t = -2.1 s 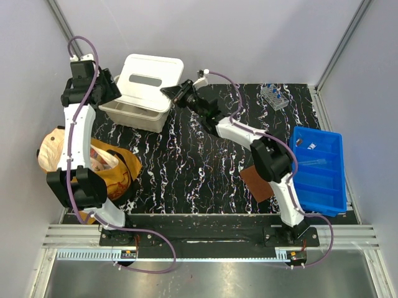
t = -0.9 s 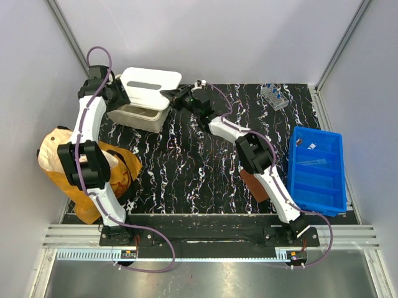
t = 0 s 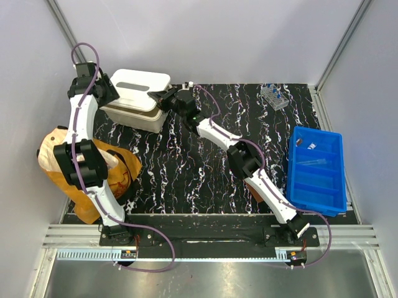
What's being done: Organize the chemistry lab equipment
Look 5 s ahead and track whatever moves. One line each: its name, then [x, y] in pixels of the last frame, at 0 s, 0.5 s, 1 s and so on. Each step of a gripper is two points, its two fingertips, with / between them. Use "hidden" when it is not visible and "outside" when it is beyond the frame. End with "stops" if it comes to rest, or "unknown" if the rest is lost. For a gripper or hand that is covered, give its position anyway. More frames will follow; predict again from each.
white slotted lid: [137, 90] [136, 91] [136, 92] [134, 92] [132, 95] [137, 98] [139, 98] [142, 98] stops
robot's left gripper: [105, 104]/[116, 98] [105, 107]/[115, 101] [102, 109]/[112, 103] [96, 102]/[107, 96] [98, 99]/[110, 93] [105, 104]/[116, 99] [113, 104]/[124, 99] [118, 104]/[128, 98] [122, 96]/[132, 90] [127, 100]/[136, 94] [127, 99]/[137, 93]
robot's right gripper: [149, 95]/[149, 97] [147, 96]/[149, 100] [148, 99]/[152, 104] [147, 101]/[149, 103] [148, 104]/[150, 106] [155, 105]/[160, 110] [166, 96]/[173, 102] [167, 98]/[176, 104] [169, 97]/[182, 105] [168, 104]/[178, 113] [163, 100]/[172, 109]

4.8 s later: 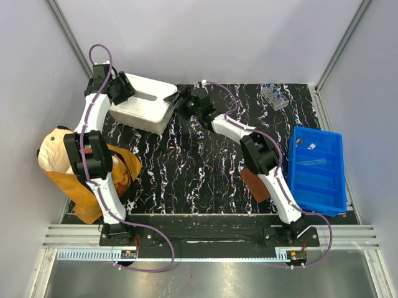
robot's left gripper: [127, 99]/[136, 93] [128, 99]/[137, 93] [129, 98]/[138, 93] [128, 99]/[138, 92] [97, 96]/[112, 87] [104, 101]/[117, 93] [111, 104]/[121, 93] [116, 102]/[124, 91] [117, 104]/[124, 93] [119, 100]/[123, 92] [119, 97]/[125, 92]
robot's right gripper: [165, 101]/[174, 110] [162, 99]/[171, 108] [165, 102]/[171, 106] [165, 102]/[171, 105] [172, 103]/[178, 106] [178, 101]/[183, 104] [177, 100]/[182, 103] [177, 99]/[182, 102] [178, 99]/[182, 101] stops

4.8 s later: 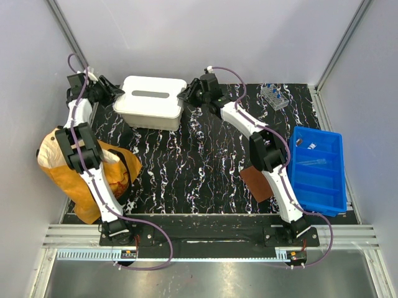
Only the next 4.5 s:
white slotted lid: [150, 96] [149, 96] [147, 95] [141, 95] [136, 93] stops
beige plastic bin: [150, 106] [149, 106] [147, 105] [141, 105] [136, 103] stops
robot's left gripper: [119, 98]/[124, 92] [118, 96]/[125, 92] [113, 94]/[124, 90] [103, 96]/[117, 90] [97, 91]/[111, 82] [107, 74]/[123, 66] [160, 93]/[178, 95] [162, 119]/[179, 125] [164, 123]/[180, 130] [164, 123]/[180, 130]
robot's right gripper: [179, 97]/[183, 100] [179, 96]/[183, 99] [176, 95]/[180, 99] [170, 96]/[173, 100] [160, 93]/[166, 101] [177, 92]/[187, 102] [215, 98]/[233, 98] [243, 142]/[262, 142] [246, 141]/[266, 141] [247, 138]/[267, 140]

